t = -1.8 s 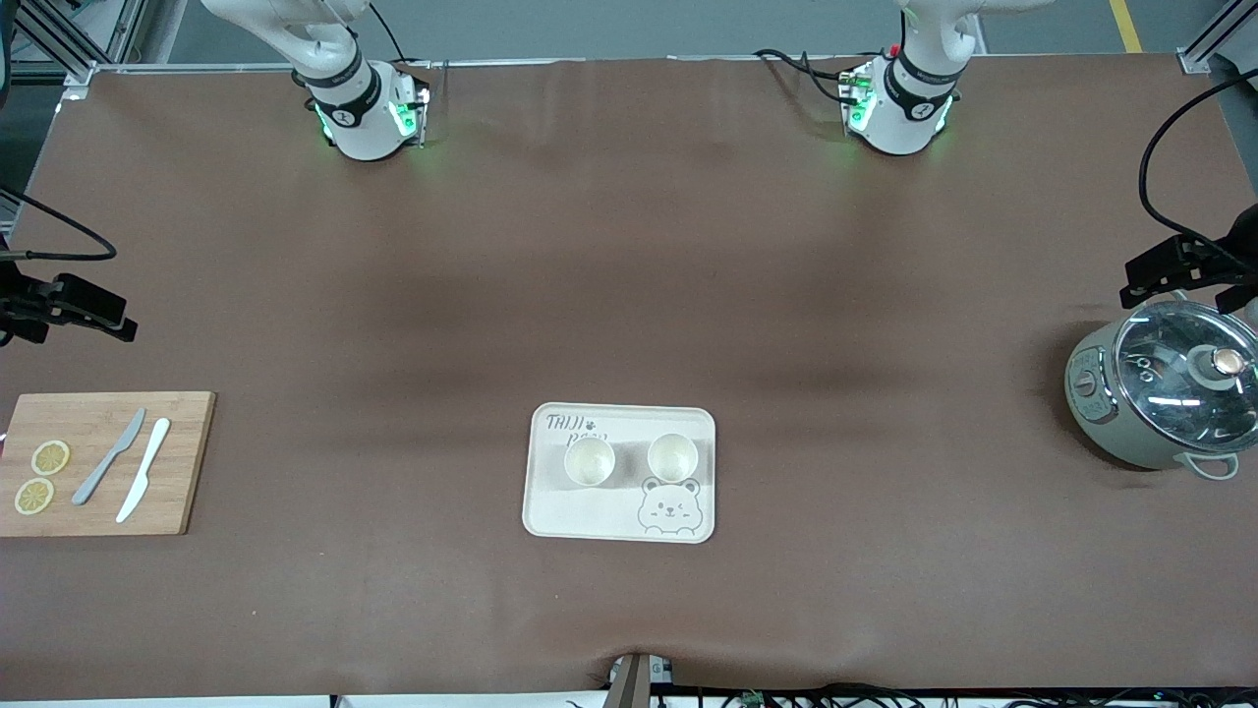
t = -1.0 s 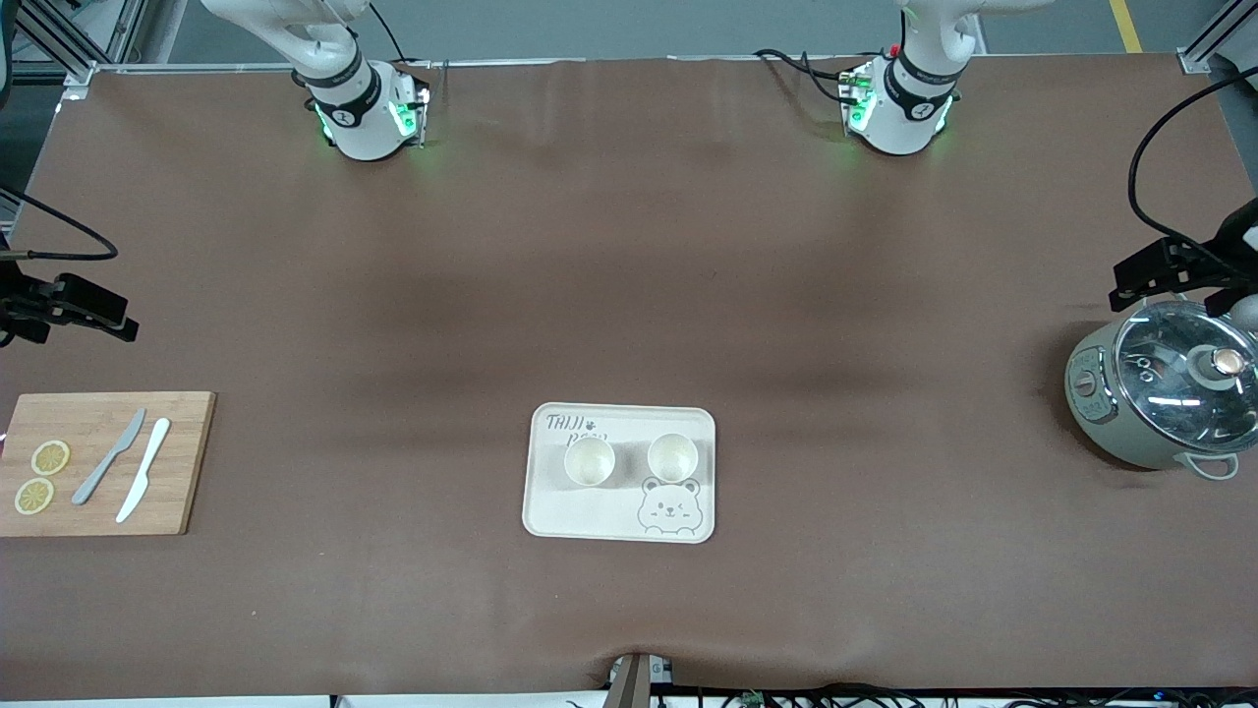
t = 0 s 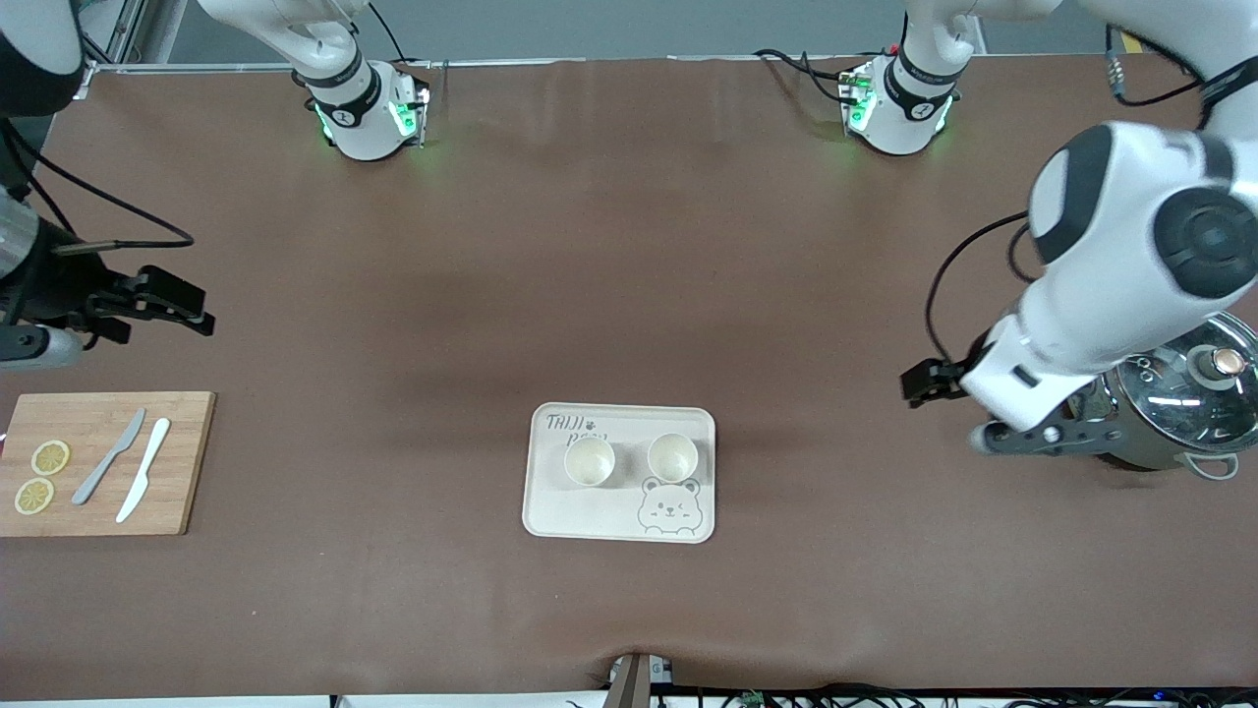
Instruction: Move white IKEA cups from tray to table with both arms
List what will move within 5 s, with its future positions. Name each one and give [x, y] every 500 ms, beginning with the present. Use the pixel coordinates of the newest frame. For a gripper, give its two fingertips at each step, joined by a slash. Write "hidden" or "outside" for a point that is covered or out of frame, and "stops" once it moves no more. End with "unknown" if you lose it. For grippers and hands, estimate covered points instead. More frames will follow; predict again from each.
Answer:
robot's left gripper: [913, 401]/[987, 400] [806, 436]/[874, 434] [743, 451]/[808, 448] [701, 465]/[762, 461] [679, 458]/[736, 455] [666, 452]/[723, 449] [665, 456]/[721, 453] [666, 459]/[721, 456] [669, 461]/[721, 458] [681, 456]/[692, 455] [686, 457]/[688, 457]
robot's right gripper: [134, 336]/[211, 328] [235, 329]/[310, 327] [322, 355]/[392, 364] [392, 394]/[457, 411] [460, 417]/[520, 434] [486, 441]/[542, 458] [513, 431]/[567, 444] [530, 435]/[583, 447] [535, 444]/[587, 456] stops

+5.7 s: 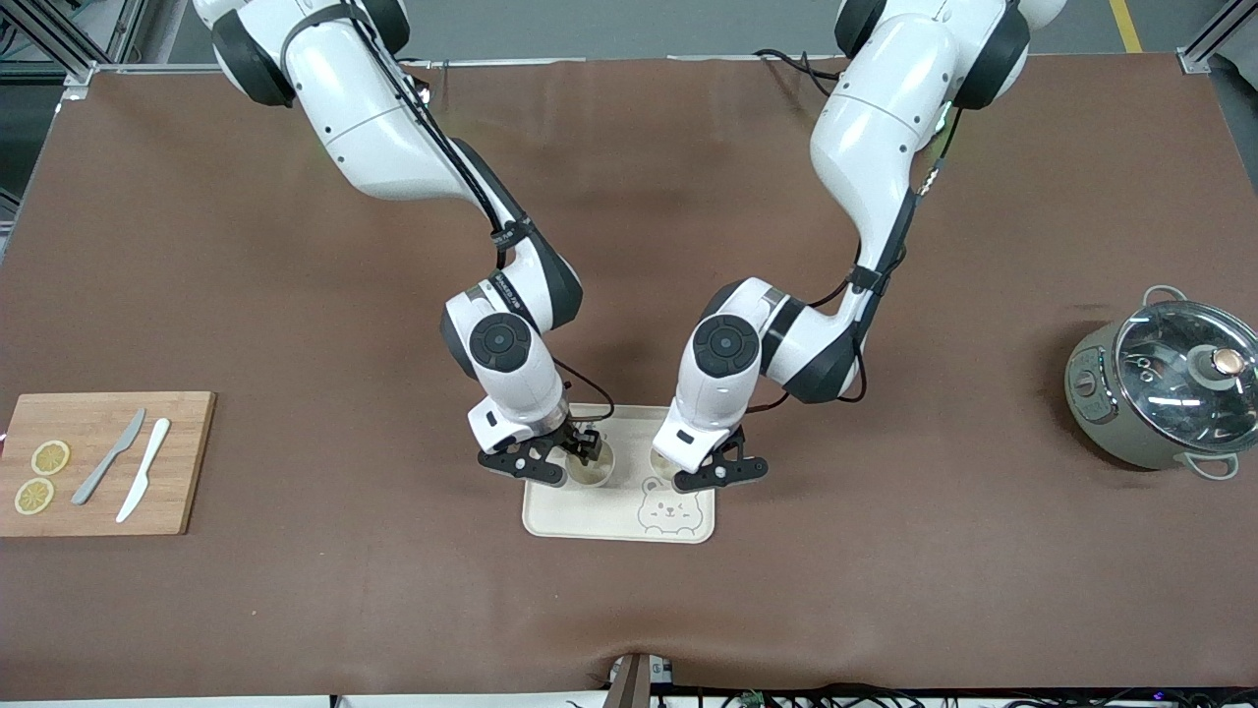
white cup: [590, 462] [590, 461] [588, 459] [584, 456] [584, 456] [563, 436] [483, 408] [387, 406] [303, 421] [295, 432] [299, 440]
white cup: [672, 452] [717, 431] [775, 406] [850, 376] [887, 374] [910, 368] stops
robot's left gripper: [692, 460]/[694, 460] [732, 437]/[734, 437] [799, 408]/[801, 408] [868, 382]/[870, 382] [905, 381]/[907, 382] [926, 378]/[928, 378] [931, 377]/[933, 378] [926, 382]/[928, 382] [923, 381]/[932, 384] [912, 375]/[953, 388] [912, 377]/[952, 389]
robot's right gripper: [543, 449]/[586, 459] [555, 453]/[580, 458] [565, 455]/[572, 456] [568, 455]/[570, 456] [567, 455]/[569, 456] [544, 436]/[546, 437] [460, 408]/[462, 408] [363, 409]/[365, 409] [283, 426]/[286, 425] [270, 439]/[272, 438] [281, 448]/[284, 448]

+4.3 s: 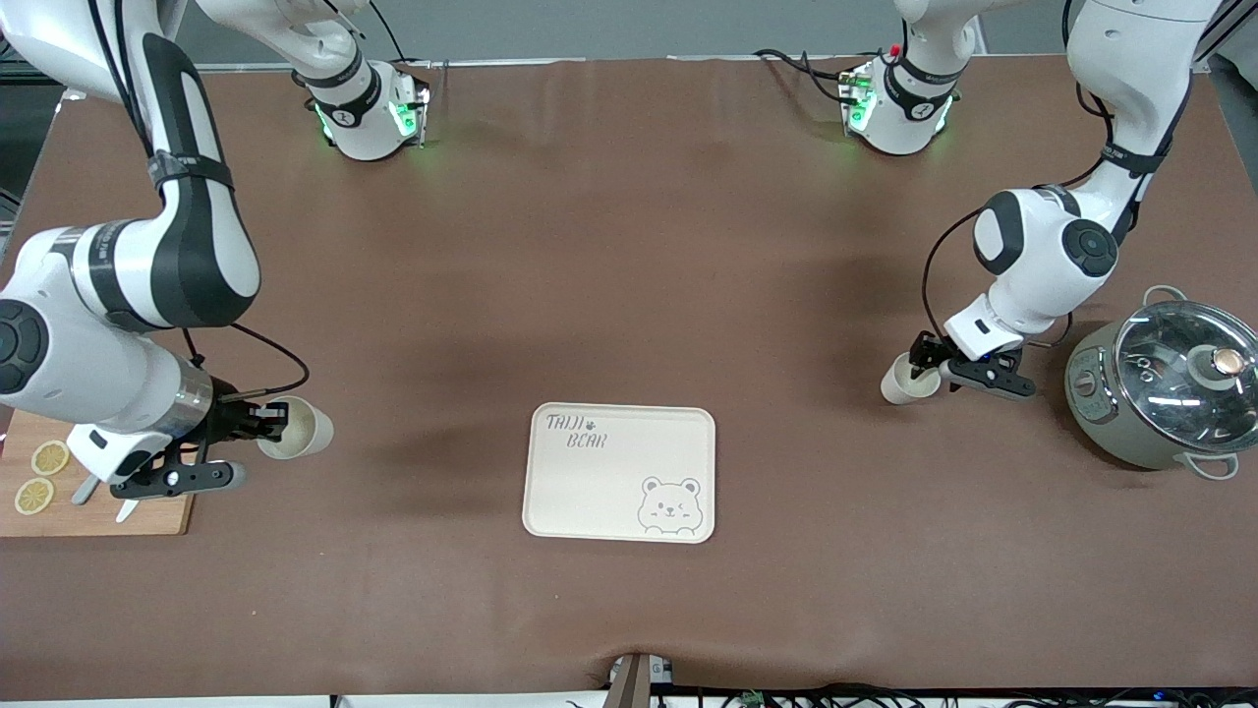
white cup: [295, 429] [295, 439] [309, 445] [309, 449] [310, 453] [314, 458] [320, 464] [325, 468] stops
robot's left gripper: [915, 377]/[949, 387] [913, 376]/[953, 389] [907, 380]/[947, 393] [918, 372]/[964, 387] [927, 380]/[983, 394] [929, 404]/[985, 411] [876, 425]/[933, 426] [881, 419]/[944, 415] [998, 393]/[1073, 391] [1055, 337]/[1137, 337] [1069, 295]/[1153, 296]
robot's right gripper: [276, 434]/[278, 434] [275, 446]/[278, 446] [290, 451]/[293, 451] [285, 453]/[288, 453] [287, 459]/[290, 459] [295, 466]/[297, 466] [302, 472]/[304, 471] [309, 476]/[311, 475] [313, 479]/[315, 479] [312, 480]/[320, 479] [298, 482]/[331, 476]

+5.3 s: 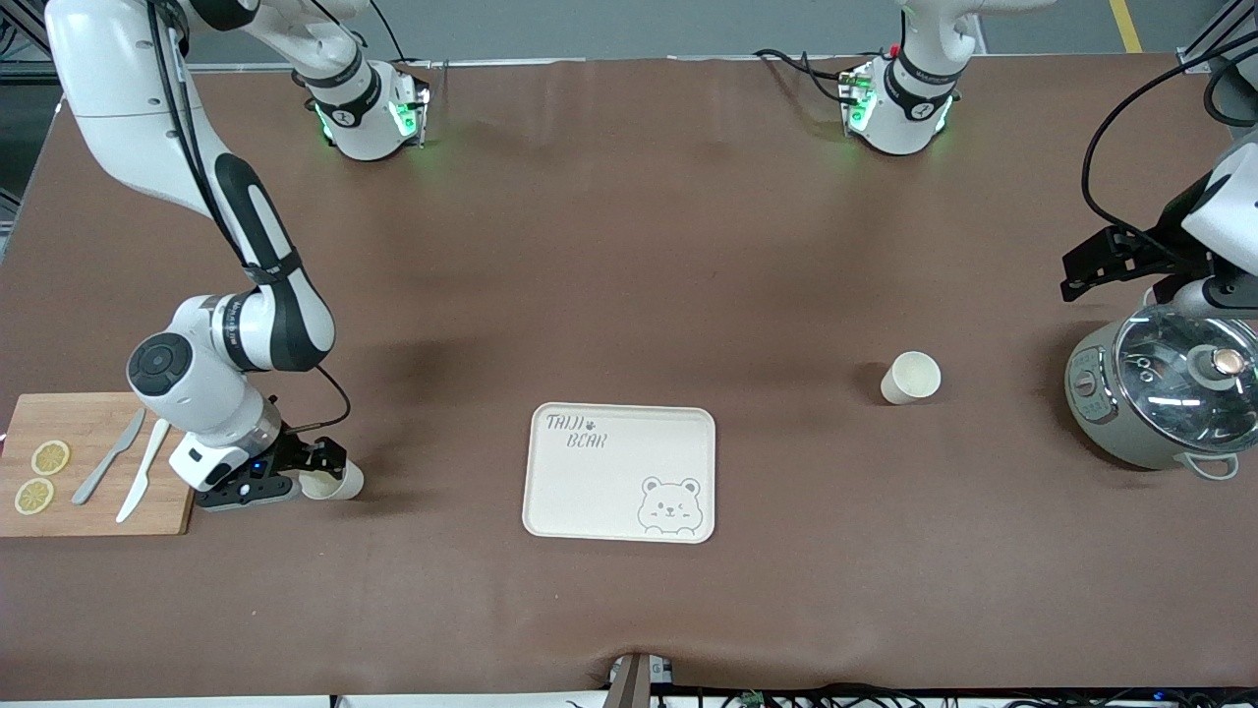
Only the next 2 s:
robot's right gripper: [283, 483]/[336, 475] [267, 473]/[325, 463] [218, 429]/[282, 418] [153, 383]/[223, 374] [99, 362]/[171, 355]

